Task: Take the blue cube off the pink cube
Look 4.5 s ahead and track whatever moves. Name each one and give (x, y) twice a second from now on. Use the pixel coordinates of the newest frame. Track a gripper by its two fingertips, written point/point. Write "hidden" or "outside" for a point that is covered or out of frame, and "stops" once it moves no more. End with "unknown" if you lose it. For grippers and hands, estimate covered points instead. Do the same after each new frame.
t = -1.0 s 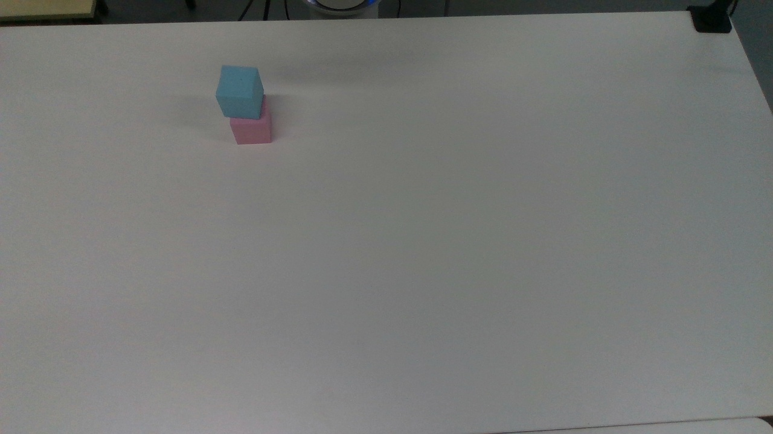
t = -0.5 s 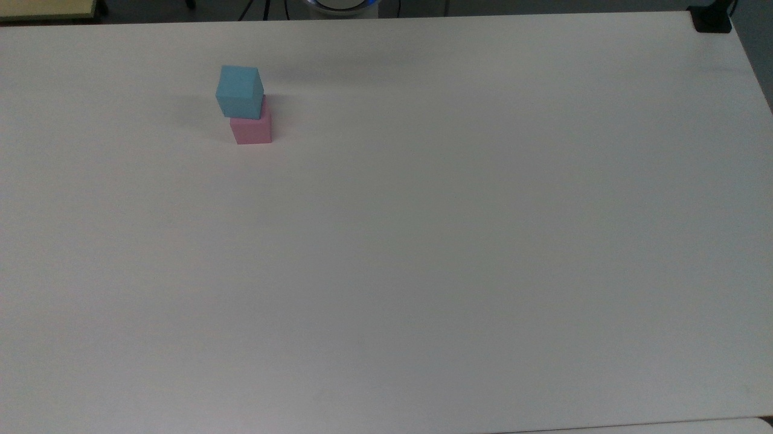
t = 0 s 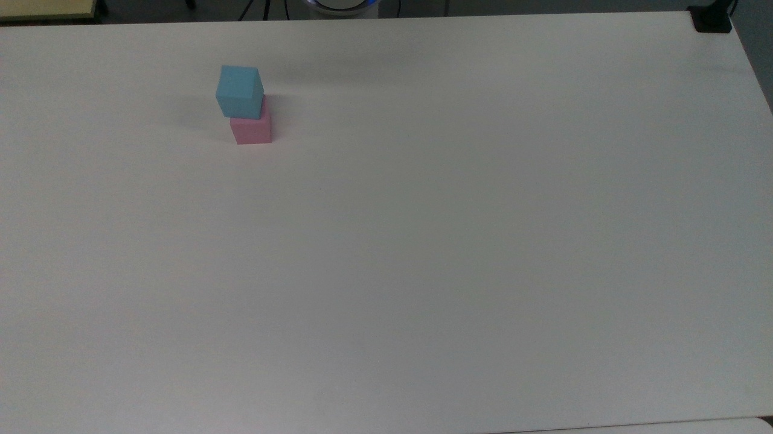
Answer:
blue cube: (240, 93) (240, 93) (240, 93) (240, 93) (240, 93) (243, 94) (262, 100) (327, 116) (356, 147) (354, 148)
robot gripper: outside outside (179, 10)/(240, 6) (190, 52)/(249, 53) (201, 74)/(259, 77) (215, 84)/(267, 87) (243, 90)/(281, 94) (307, 108)/(345, 108) (332, 138)/(372, 137) (312, 130)/(367, 133)

